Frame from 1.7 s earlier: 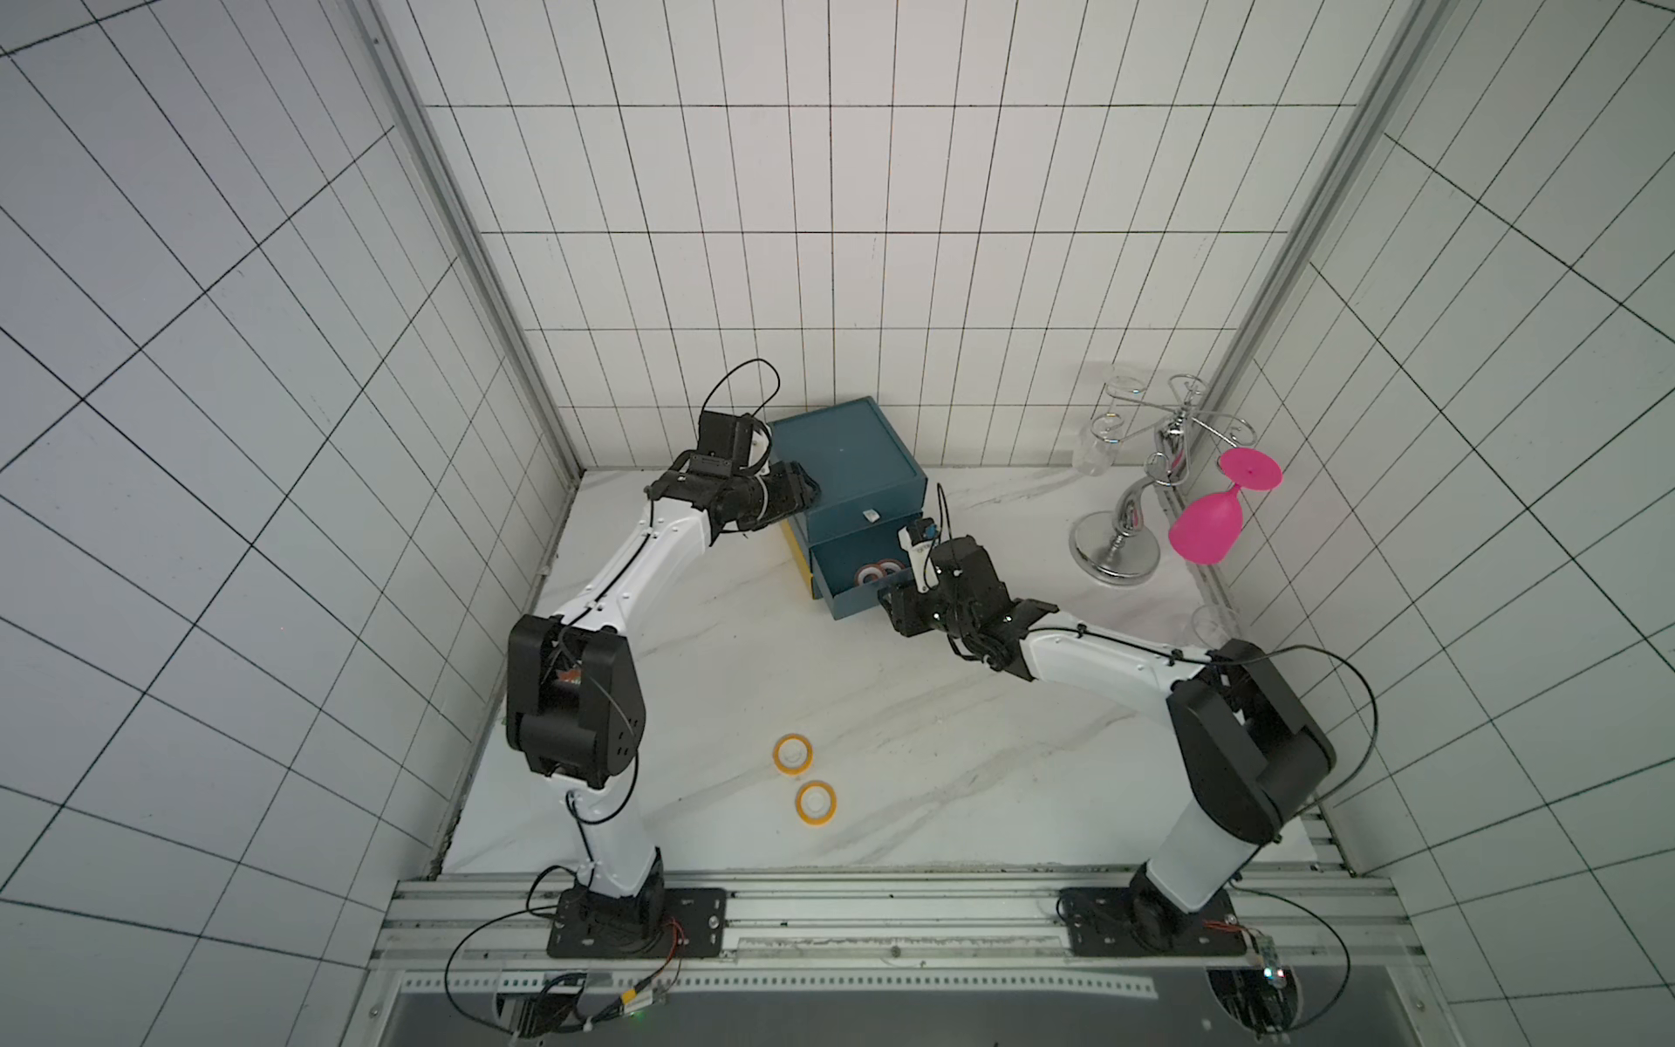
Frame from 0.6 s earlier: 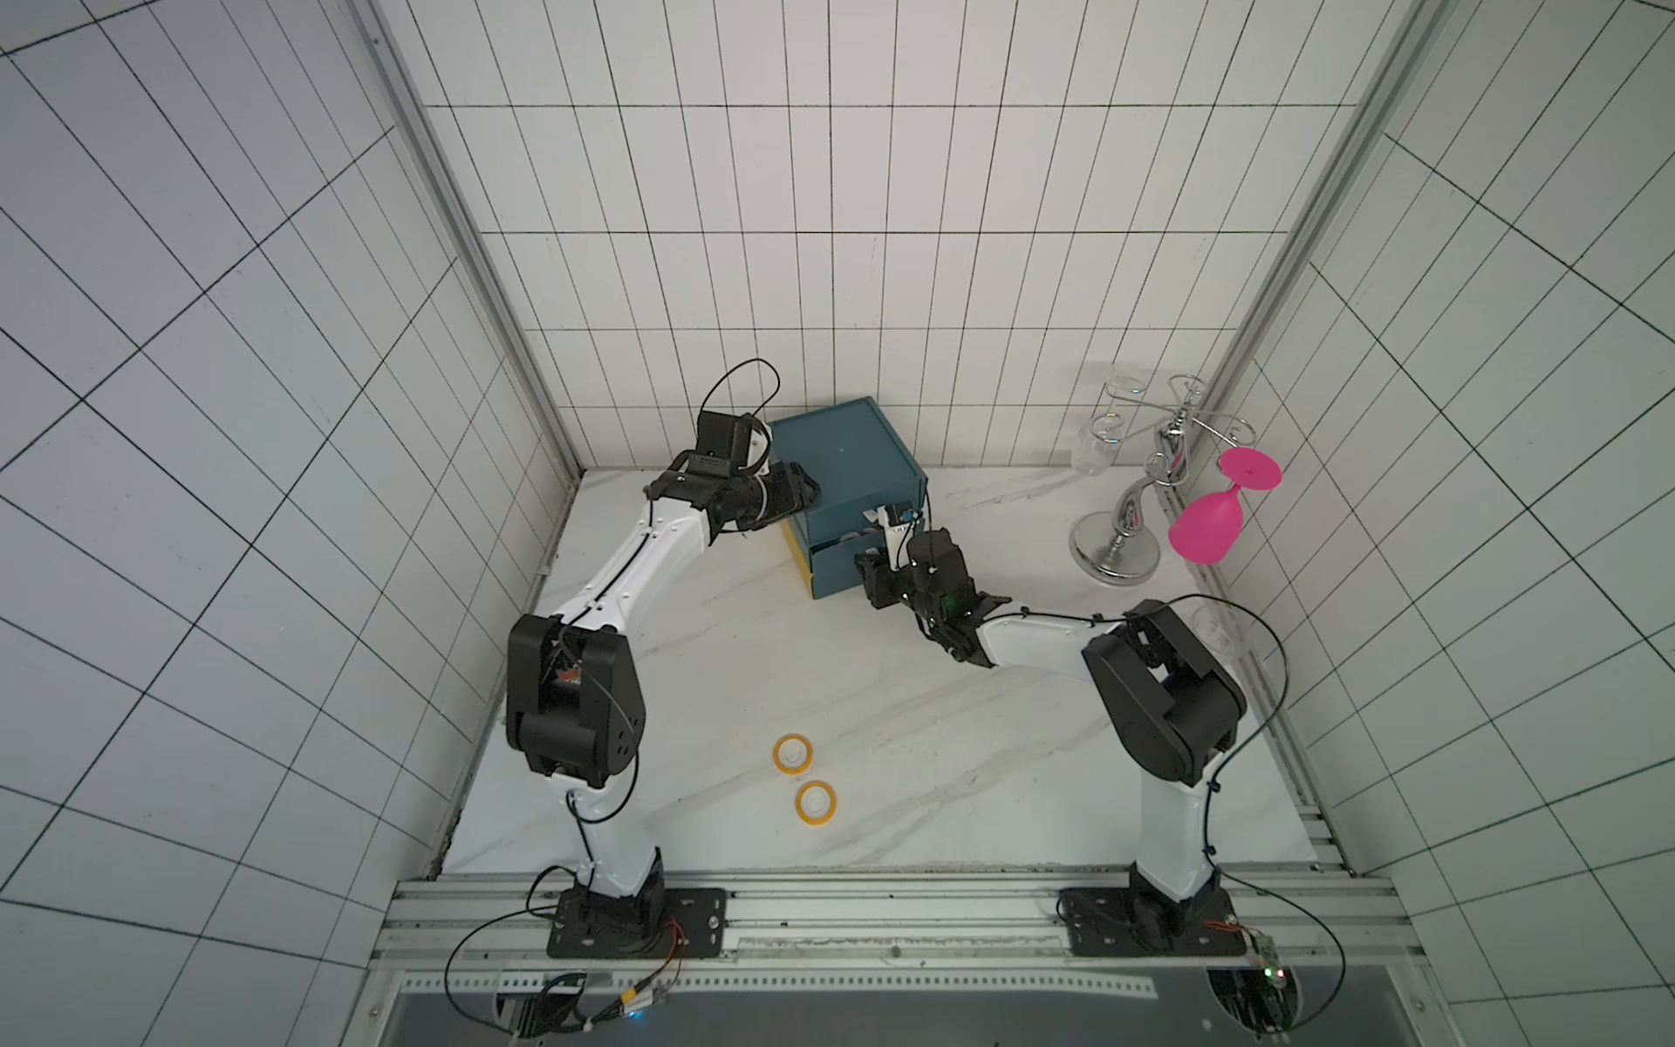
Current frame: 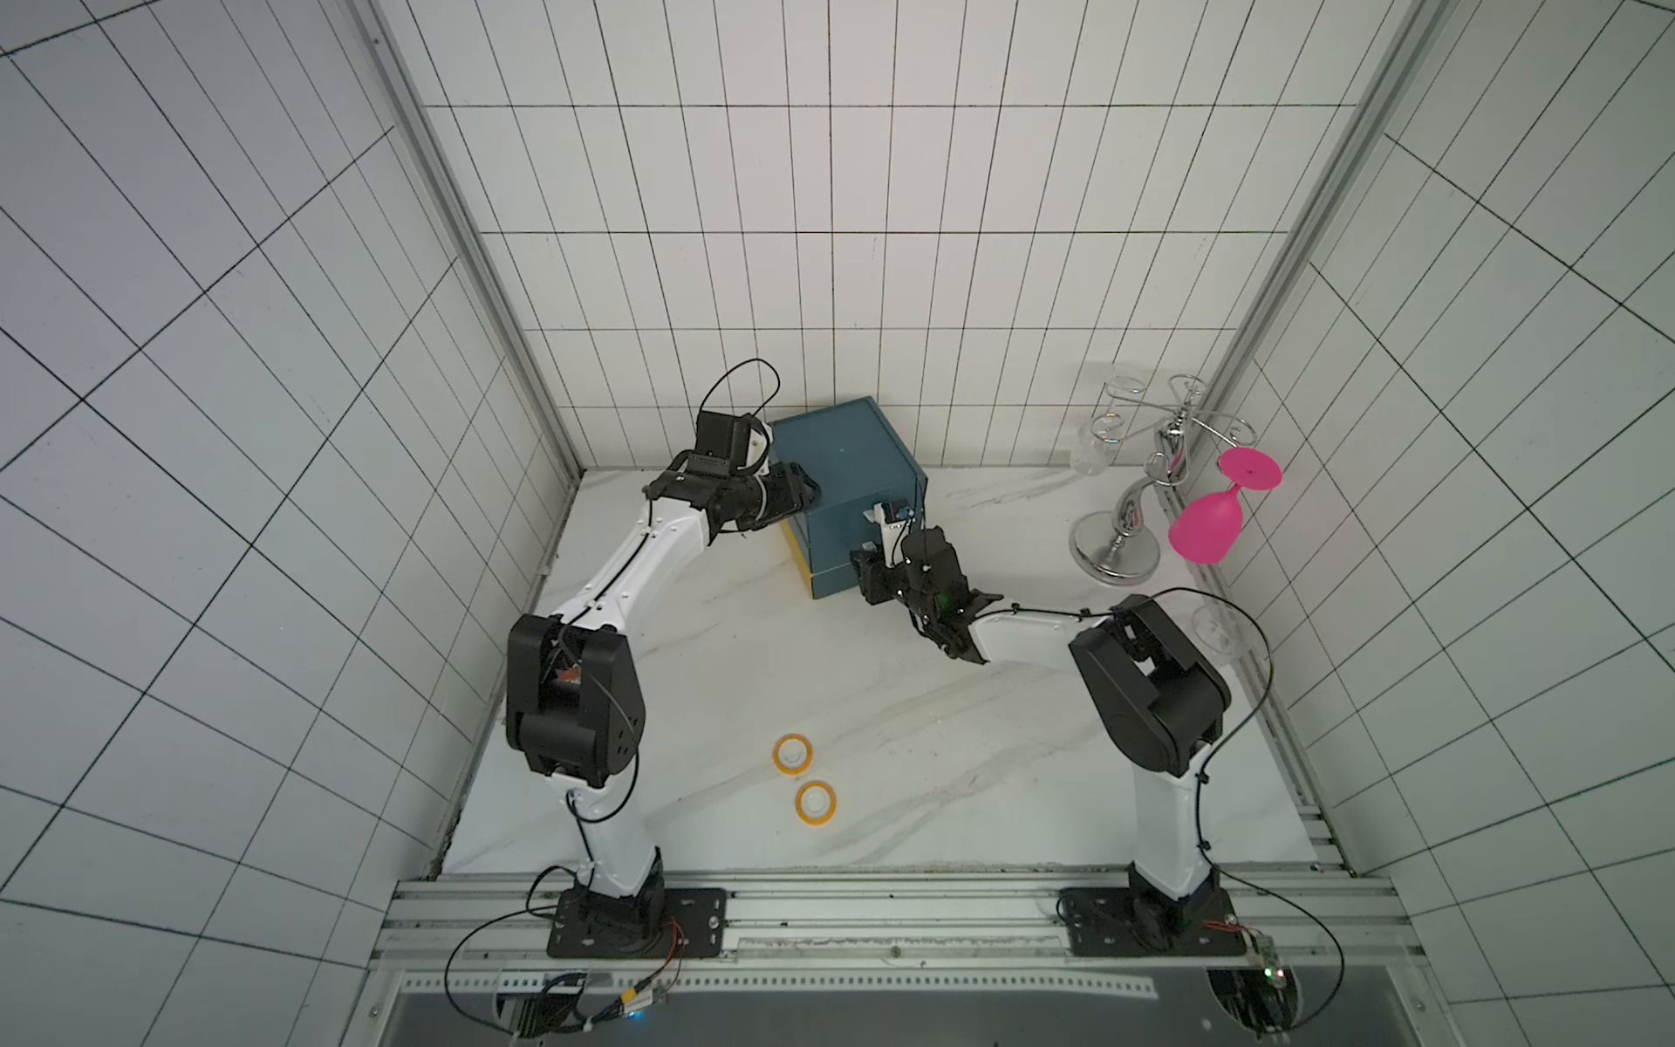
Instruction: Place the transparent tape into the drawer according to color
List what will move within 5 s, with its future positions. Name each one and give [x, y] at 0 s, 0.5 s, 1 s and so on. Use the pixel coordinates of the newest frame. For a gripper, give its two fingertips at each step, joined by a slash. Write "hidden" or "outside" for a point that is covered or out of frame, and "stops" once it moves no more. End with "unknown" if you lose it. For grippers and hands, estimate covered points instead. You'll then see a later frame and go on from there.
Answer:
teal bottom drawer: [853, 550] [853, 550] [853, 550] [853, 550] [853, 550] [856, 555] [866, 575] [878, 598] stops
robot's left gripper: [790, 504]/[819, 492] [789, 504]/[819, 492] [790, 504]/[819, 492] [789, 504]/[818, 491] [788, 504]/[817, 492] [787, 505]/[816, 492] [788, 505]/[817, 492] [788, 505]/[817, 492] [769, 531]/[814, 510] [754, 619]/[806, 597] [771, 729]/[817, 722]
robot's right gripper: [854, 553]/[878, 547] [858, 587]/[882, 588] [867, 583]/[887, 591] [865, 580]/[882, 589] [863, 570]/[877, 578] [867, 572]/[868, 573] [884, 600]/[885, 601] [887, 630]/[898, 636] [883, 636]/[922, 644] [900, 676]/[946, 674] [909, 698]/[957, 692]

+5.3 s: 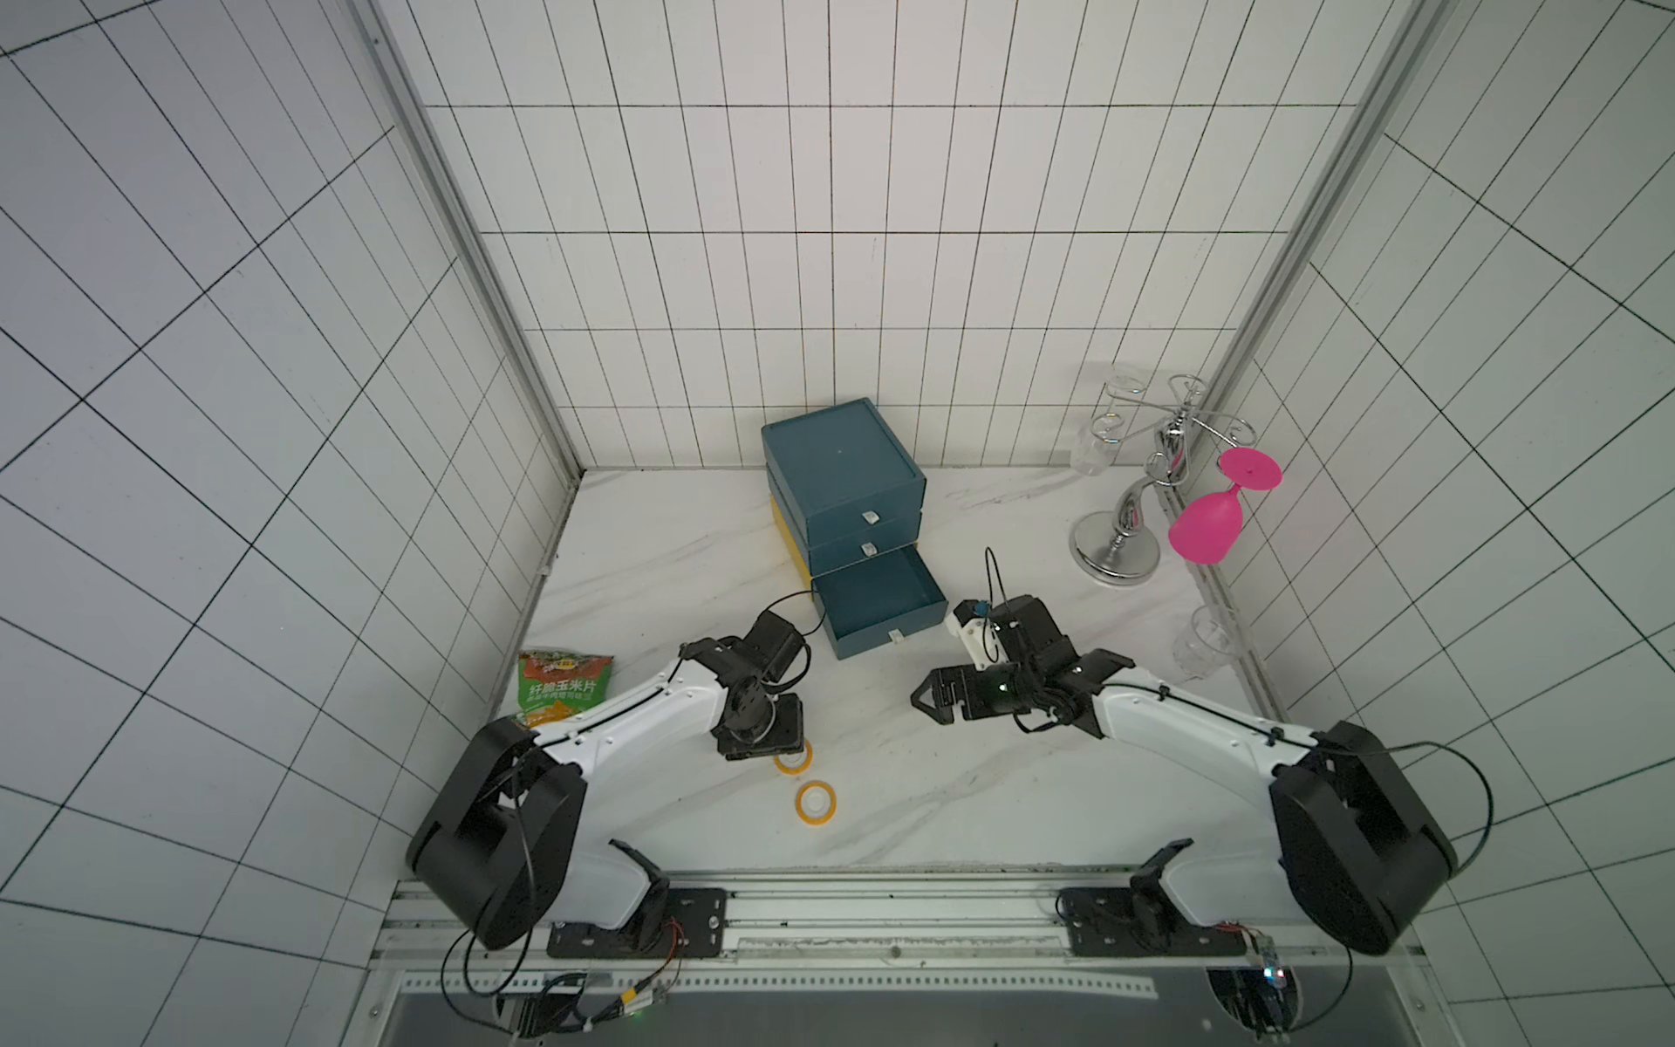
yellow tape roll: [793, 754] [794, 735] [795, 716] hidden hidden [796, 626] [796, 626] [796, 626] [792, 628] [783, 632] [779, 637]
robot's left gripper: [761, 750]/[799, 745] [764, 758]/[786, 756] [771, 753]/[779, 752] [807, 647]/[808, 647] [798, 627]/[832, 620] [760, 622]/[796, 605] [762, 606]/[793, 595] [766, 623]/[798, 616] [761, 631]/[793, 626] [767, 636]/[773, 635] [761, 644]/[769, 643]

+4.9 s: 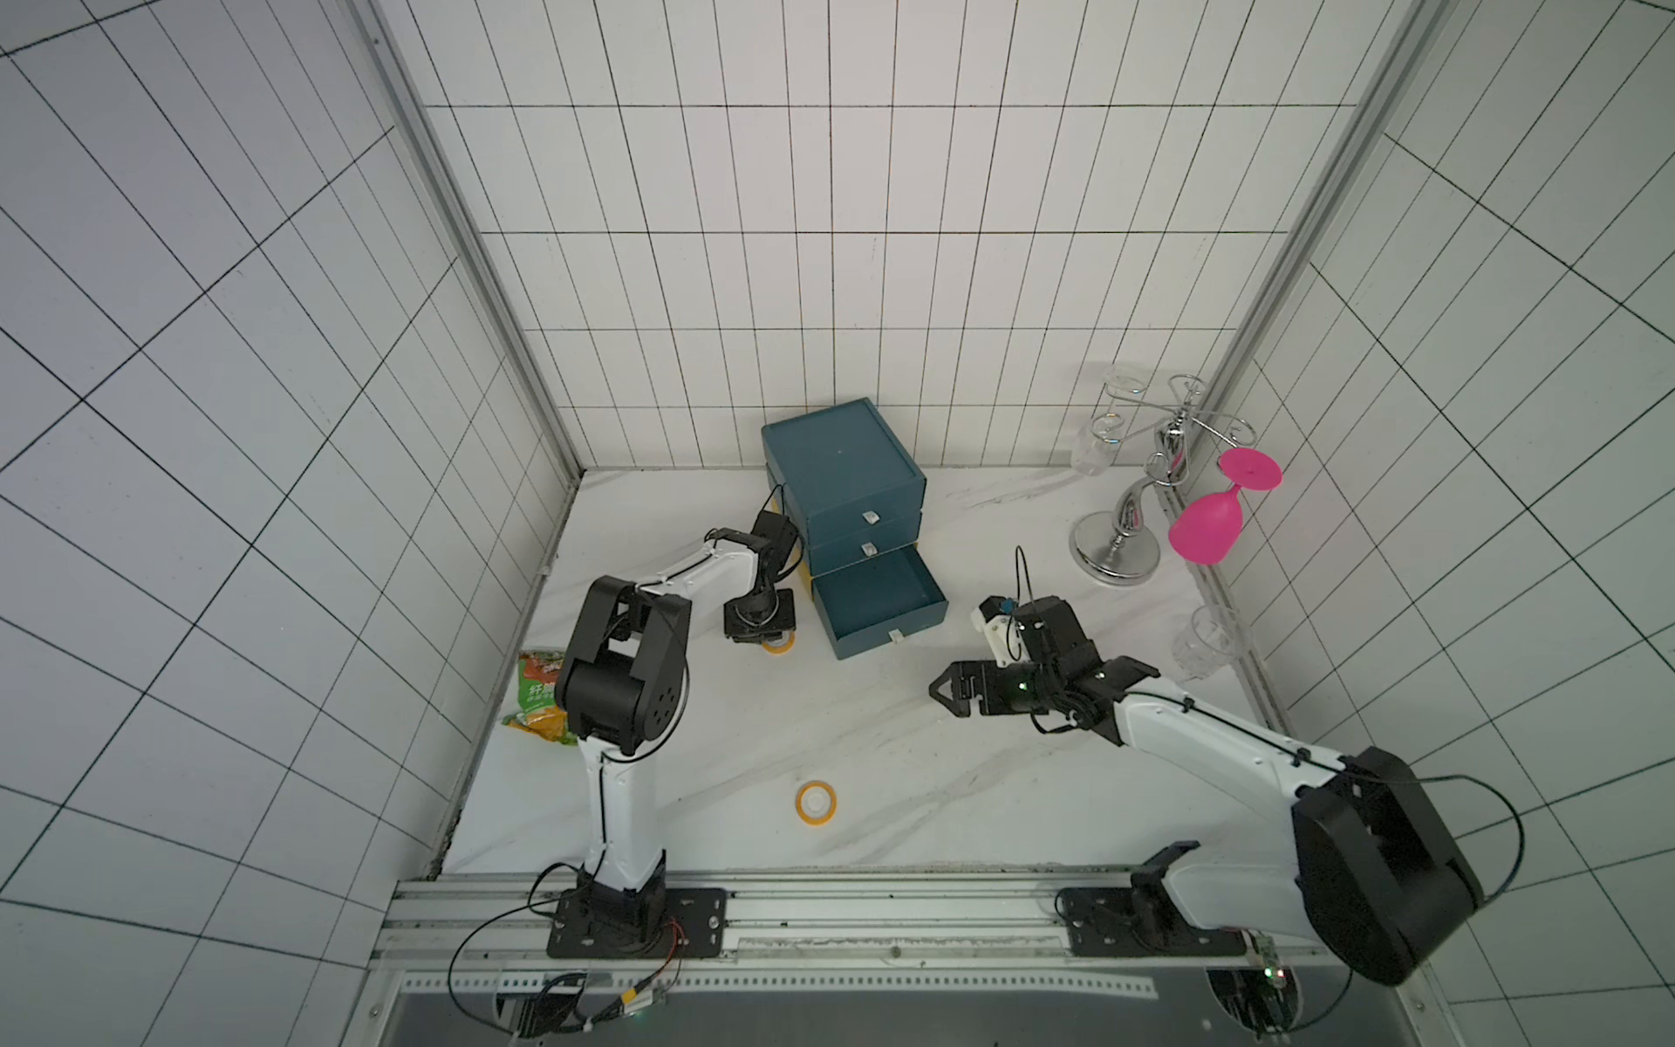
yellow tape roll: [777, 639] [793, 623] [840, 607] [863, 602] [877, 599] [877, 599] [877, 599] [877, 599] [877, 599] [877, 599] hidden
robot's left gripper: [763, 640]/[771, 639] [777, 626]/[785, 625] [821, 608]/[828, 608] [828, 609]/[852, 606] [809, 706]/[860, 712] [784, 795]/[835, 804] [781, 799]/[818, 806] [784, 801]/[812, 807] [799, 803]/[809, 805] [806, 770]/[815, 772] [837, 685]/[837, 685]

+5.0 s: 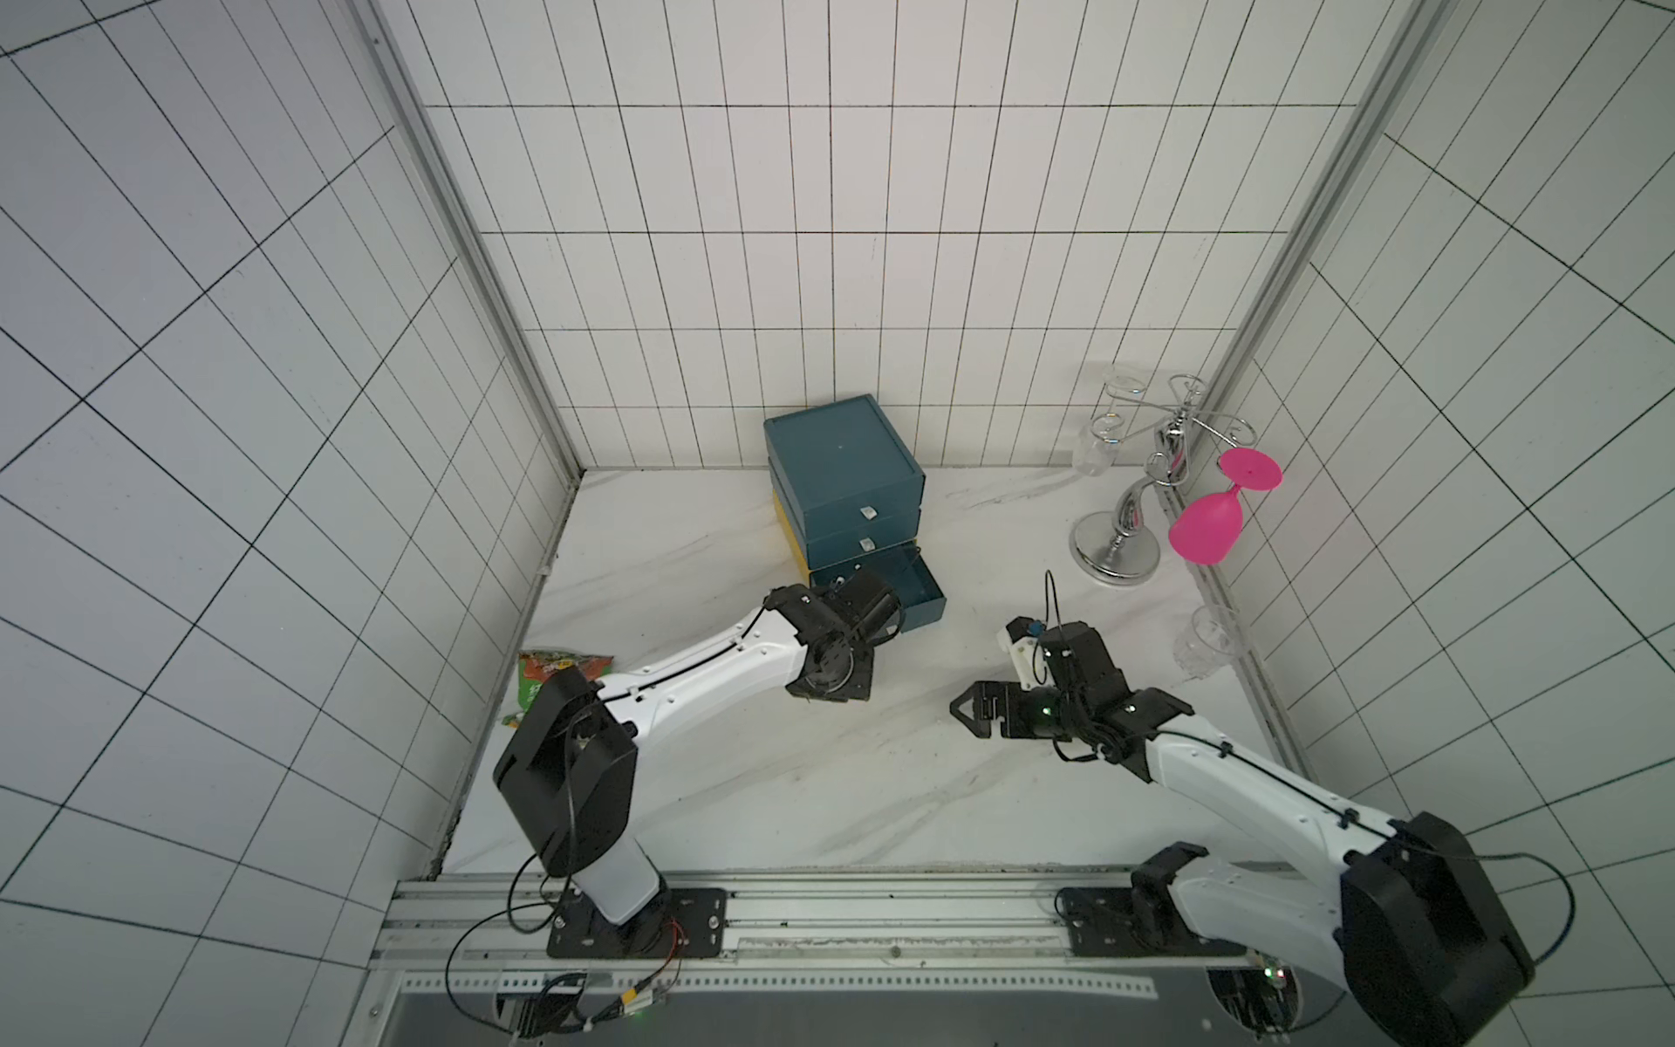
yellow tape roll: hidden [856, 667] hidden [864, 675] [864, 675] [864, 676] [864, 679] [850, 687] [848, 712] stops
robot's left gripper: [837, 685]/[837, 685] [823, 646]/[848, 649] [846, 675]/[887, 684] [868, 660]/[903, 670] [866, 674]/[894, 684] [872, 681]/[894, 690] [871, 683]/[889, 691] [856, 693]/[884, 709] [853, 719]/[876, 733] [863, 729]/[870, 734] [848, 720]/[856, 724]
robot's right gripper: [951, 708]/[1000, 711] [957, 703]/[1006, 706] [969, 704]/[1019, 711] [980, 703]/[1029, 713] stops

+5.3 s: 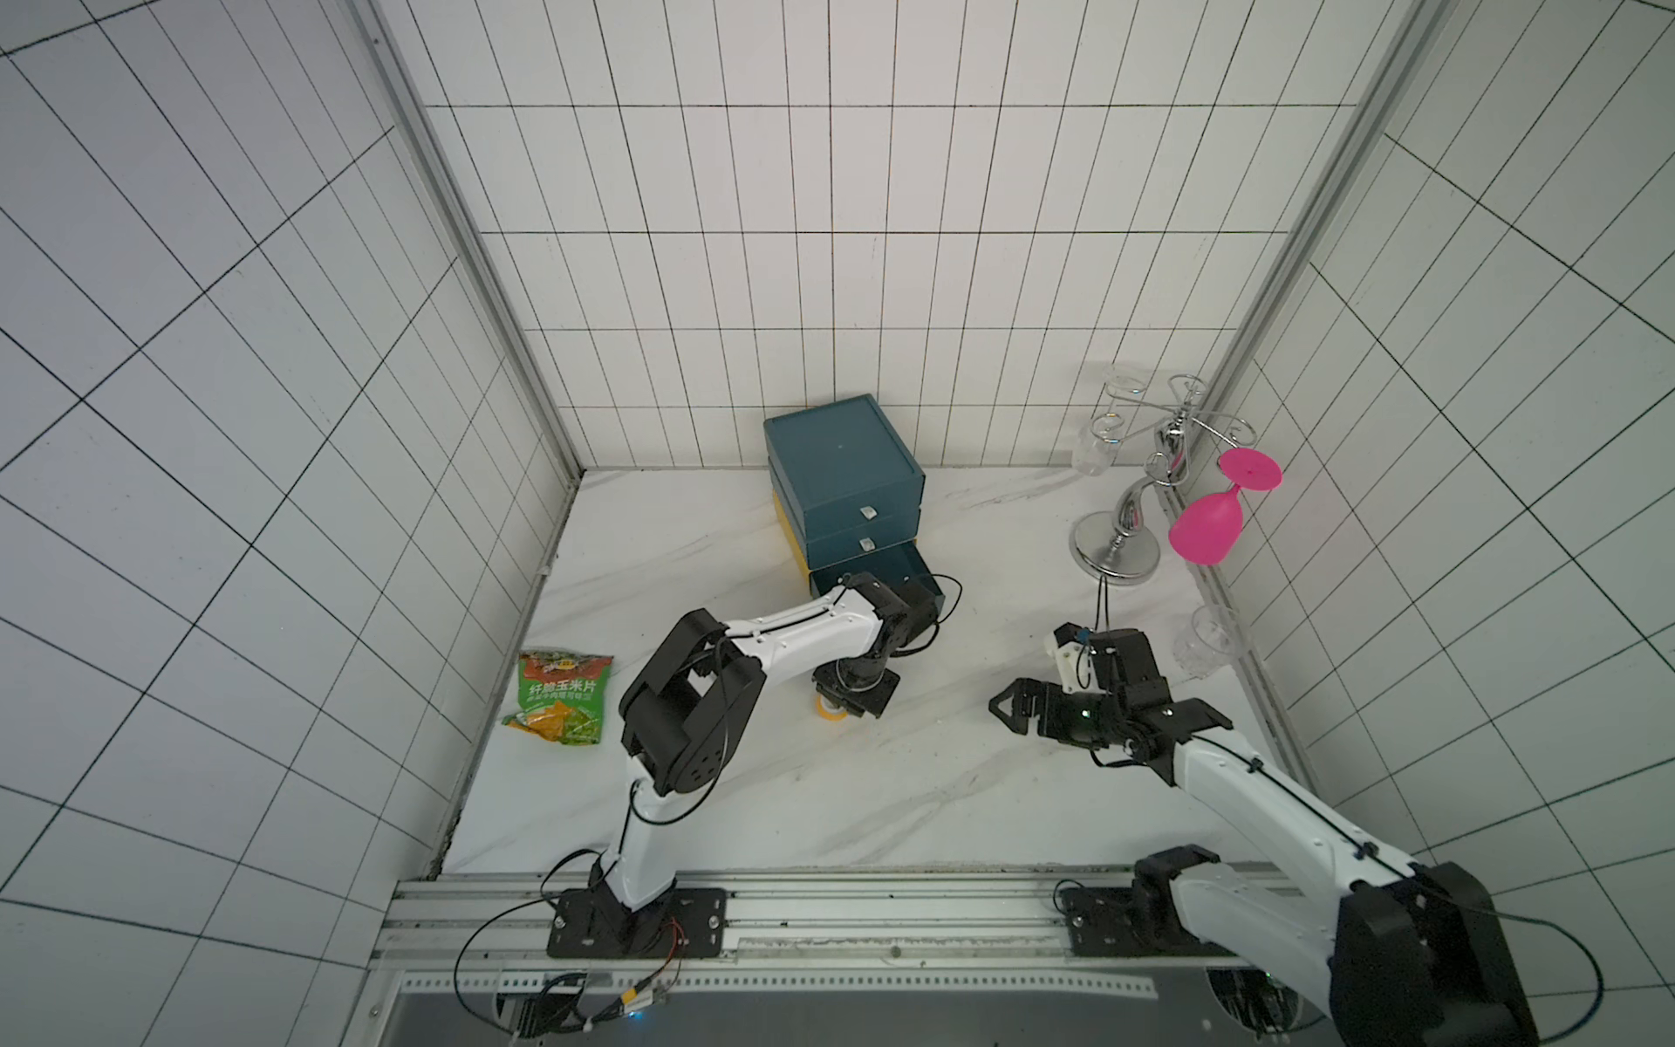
teal bottom drawer: [877, 597] [877, 597] [877, 597] [877, 597] [877, 597] [877, 597] [877, 597] [875, 593] [868, 578] [859, 561] [854, 550]
yellow tape roll: [830, 701] [848, 648] [864, 605] [866, 619] [866, 620] [866, 620] [866, 620] [864, 615] [857, 599] hidden hidden
robot's left gripper: [842, 706]/[850, 710] [872, 640]/[880, 644] [873, 596]/[881, 600] [844, 584]/[887, 603] [811, 519]/[865, 524] [777, 498]/[823, 492] [782, 495]/[818, 488] stops
robot's right gripper: [990, 706]/[1039, 719] [992, 704]/[1041, 717] [994, 699]/[1043, 713] [989, 693]/[1038, 708] [954, 662]/[1002, 668] [912, 641]/[961, 640] [895, 646]/[920, 641] [888, 629]/[903, 625] [878, 604]/[891, 600] [864, 580]/[876, 577] [859, 566]/[870, 563]

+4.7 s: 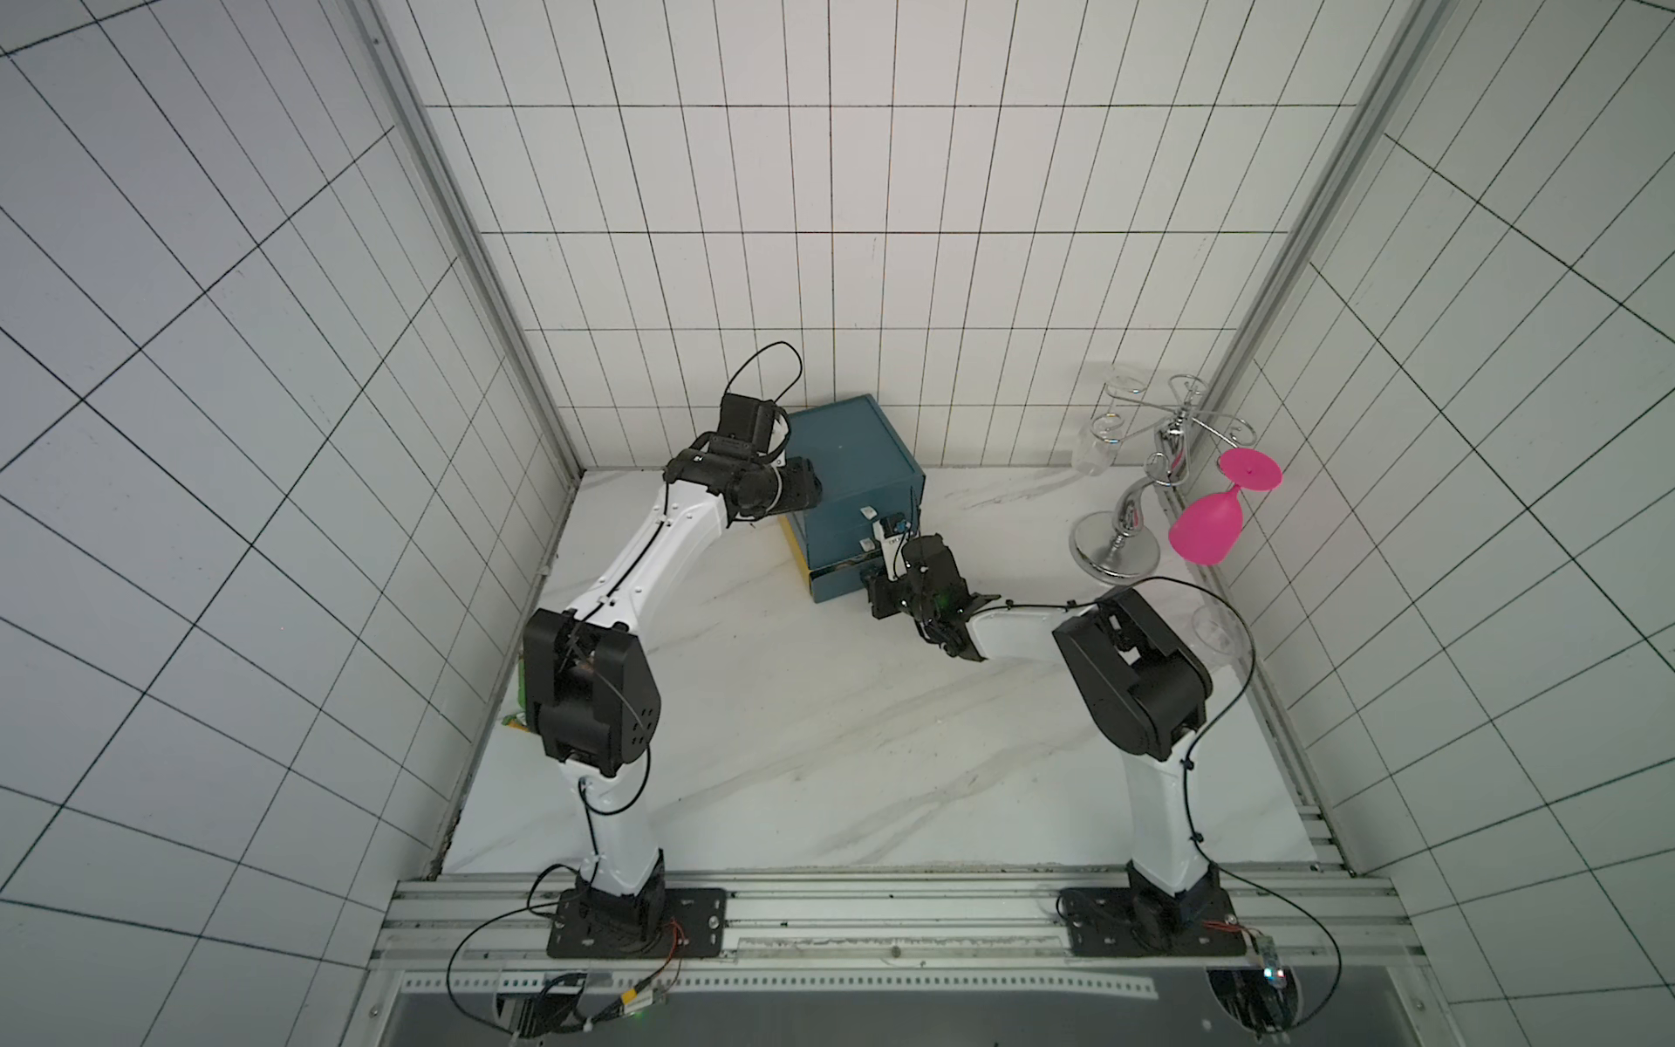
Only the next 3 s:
robot's left gripper: [791, 495]/[821, 489] [793, 495]/[822, 489] [776, 503]/[825, 494] [702, 551]/[764, 537] [676, 583]/[735, 573] [624, 593]/[683, 578] [631, 599]/[690, 588]
robot's right gripper: [861, 574]/[873, 571] [858, 564]/[869, 561] [871, 587]/[907, 580] [951, 608]/[1006, 603] [1098, 579]/[1164, 599] [1112, 602]/[1179, 621] [1111, 606]/[1177, 625]

